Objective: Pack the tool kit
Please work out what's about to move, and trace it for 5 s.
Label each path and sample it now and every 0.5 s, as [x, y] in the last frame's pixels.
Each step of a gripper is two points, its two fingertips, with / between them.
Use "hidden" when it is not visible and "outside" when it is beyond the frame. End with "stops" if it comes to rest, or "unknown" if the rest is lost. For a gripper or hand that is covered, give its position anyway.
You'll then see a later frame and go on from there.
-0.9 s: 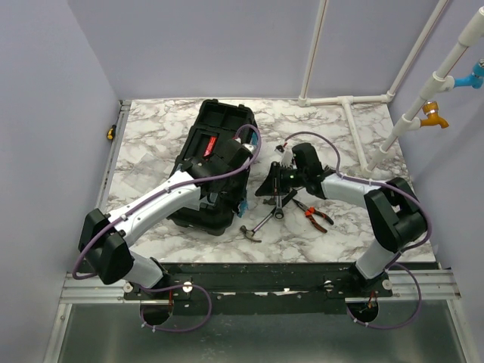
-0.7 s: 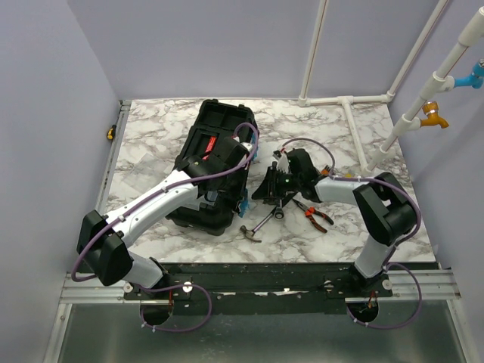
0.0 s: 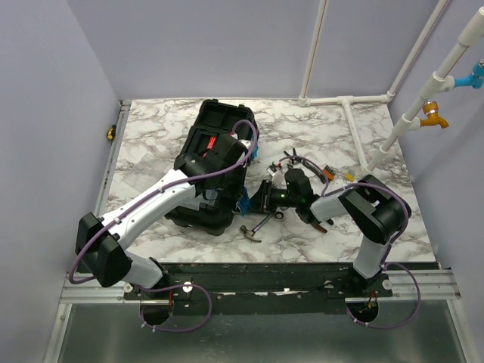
robot's left gripper: [240, 195]/[241, 195] [231, 182]/[246, 186] [214, 174]/[231, 179] [180, 177]/[201, 177] [175, 174]/[194, 172] [171, 169]/[189, 165] [171, 166]/[188, 162] [172, 163]/[189, 159] [174, 160]/[190, 157] [147, 155]/[165, 147] [155, 170]/[155, 170]
robot's right gripper: [241, 208]/[242, 209] [239, 207]/[240, 208] [238, 205]/[239, 206] [228, 194]/[236, 196] [225, 195]/[237, 199] [226, 194]/[238, 203] [227, 193]/[238, 203] [233, 201]/[240, 207] [233, 201]/[237, 204] stops

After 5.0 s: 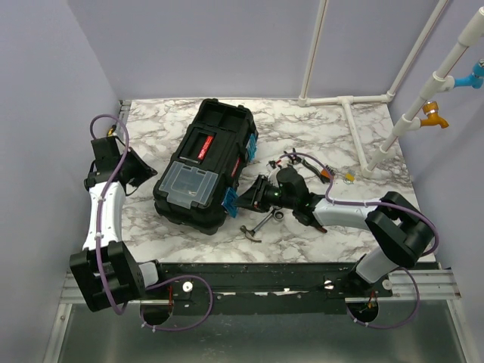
black toolbox with blue latches: [206, 166] [207, 166] [207, 165] [205, 164] [200, 163] [215, 163] [226, 163] [231, 163] stops
robot's left gripper: [156, 171]/[156, 171] [166, 174]/[166, 174] [166, 175]/[166, 175] [165, 174]/[165, 174] [161, 174]/[161, 174] [177, 173]/[177, 173] [197, 177]/[197, 177] [171, 171]/[180, 164] [161, 188]/[181, 179] [136, 185]/[161, 177] [147, 167]/[172, 166]
robot's right gripper: [234, 201]/[236, 203] [237, 203]/[237, 203] [235, 203]/[235, 203] [231, 202]/[231, 202] [229, 199]/[229, 199] [234, 209]/[234, 209] [265, 181]/[266, 182] [273, 160]/[293, 166] [304, 175]/[328, 176] [331, 171]/[355, 173] [332, 168]/[355, 172]

